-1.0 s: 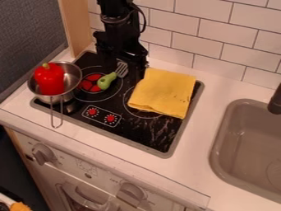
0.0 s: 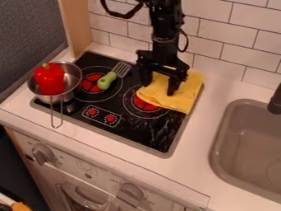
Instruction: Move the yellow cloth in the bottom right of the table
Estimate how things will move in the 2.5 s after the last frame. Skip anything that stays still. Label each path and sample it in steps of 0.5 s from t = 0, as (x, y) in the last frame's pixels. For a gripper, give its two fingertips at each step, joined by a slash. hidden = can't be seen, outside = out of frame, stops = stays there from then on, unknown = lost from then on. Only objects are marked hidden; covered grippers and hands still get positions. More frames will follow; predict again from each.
yellow cloth: (172, 88) (169, 99) (166, 110) (160, 139) (158, 143) (157, 145)
black robot gripper: (145, 86)/(170, 95) (142, 97)/(166, 109) (138, 107)/(163, 122) (130, 133)/(154, 151) (127, 127)/(156, 145) (127, 123)/(157, 139)

